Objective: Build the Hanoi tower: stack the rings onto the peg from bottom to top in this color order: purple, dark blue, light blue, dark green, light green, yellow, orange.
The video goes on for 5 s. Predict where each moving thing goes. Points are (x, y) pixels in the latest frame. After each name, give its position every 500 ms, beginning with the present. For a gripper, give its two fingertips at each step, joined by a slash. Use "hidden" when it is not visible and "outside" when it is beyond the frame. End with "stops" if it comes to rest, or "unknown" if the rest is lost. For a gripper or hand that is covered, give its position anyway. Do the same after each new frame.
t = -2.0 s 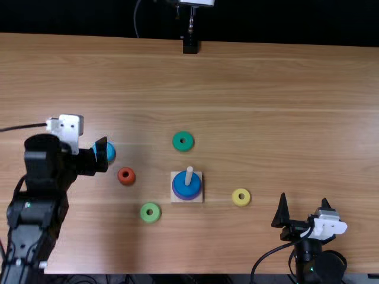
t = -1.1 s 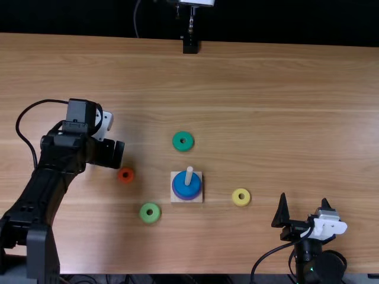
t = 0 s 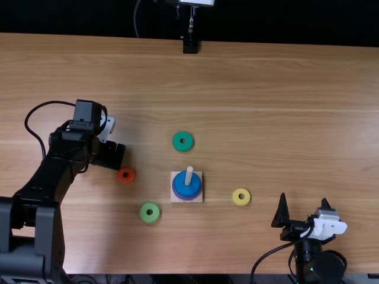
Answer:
light blue ring: hidden hidden hidden hidden (97, 150) (97, 150) (97, 150) (97, 150) (96, 150) (93, 153) (92, 162)
robot's left gripper: (84, 150)/(117, 157) (84, 150)/(117, 157) (92, 146)/(111, 150) (98, 147)/(107, 150) (90, 145)/(115, 151) (84, 134)/(116, 141) (75, 137)/(109, 143) (76, 142)/(110, 149) (77, 145)/(109, 151) (82, 146)/(105, 150) (81, 156)/(105, 161)

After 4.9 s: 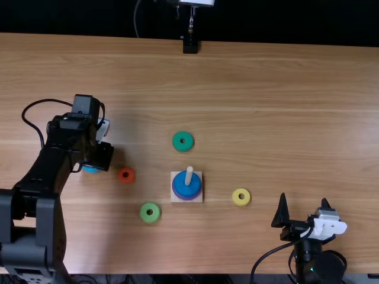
light blue ring: (92, 162) hidden hidden hidden hidden hidden hidden (188, 183) stops
robot's left gripper: (81, 157)/(104, 162) (86, 151)/(112, 158) (112, 148)/(139, 156) (144, 150)/(172, 158) (160, 158)/(187, 167) (169, 162)/(195, 172) (176, 161)/(203, 171) (177, 162)/(203, 171) (171, 158)/(206, 169) (159, 123)/(196, 130) (159, 121)/(188, 139)

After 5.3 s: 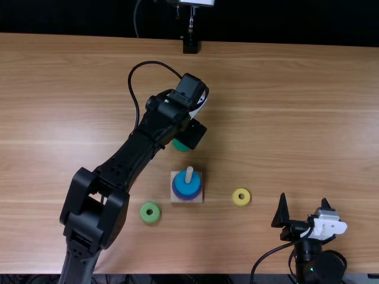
robot's left gripper: (164, 117)/(193, 135) (165, 122)/(192, 140) (169, 128)/(196, 146) (175, 132)/(191, 143) (174, 132)/(191, 144) (172, 128)/(191, 139) (169, 123)/(191, 132) (165, 135)/(190, 142) (174, 152)/(199, 160) (177, 160)/(201, 168) (179, 161)/(203, 170)

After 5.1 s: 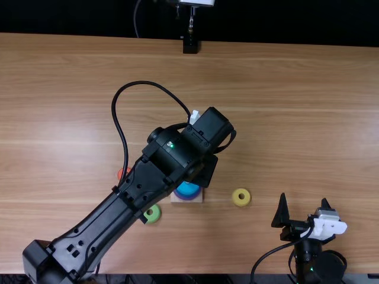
robot's left gripper: (178, 161)/(203, 170) (178, 161)/(203, 170) (178, 162)/(203, 171) (178, 162)/(203, 171) (173, 165)/(205, 177) (177, 153)/(214, 166) (172, 140)/(213, 151) (170, 150)/(190, 156) (179, 150)/(185, 151) (188, 155)/(189, 155) (190, 157)/(190, 157)

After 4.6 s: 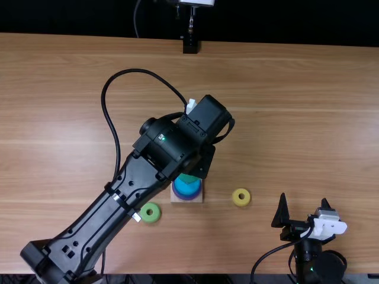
dark green ring: (189, 172) (189, 172) (189, 172) (188, 180) stops
robot's left gripper: (189, 156)/(189, 156) (190, 157)/(190, 157) (191, 159)/(191, 159) (193, 159)/(195, 159) (170, 157)/(195, 164) (152, 146)/(188, 153) (126, 163)/(163, 176) (135, 181)/(168, 199) (131, 197)/(162, 215) (130, 201)/(161, 220) (131, 202)/(161, 220)

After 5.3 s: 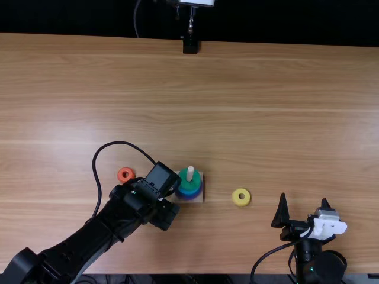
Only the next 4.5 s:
robot's left gripper: (137, 195)/(167, 213) (137, 196)/(167, 214) (132, 203)/(162, 221) (138, 207)/(154, 217) (135, 187)/(155, 195) (134, 175)/(157, 181) (153, 162)/(177, 167) (168, 166)/(192, 171) (175, 164)/(199, 170) (179, 166)/(202, 172)

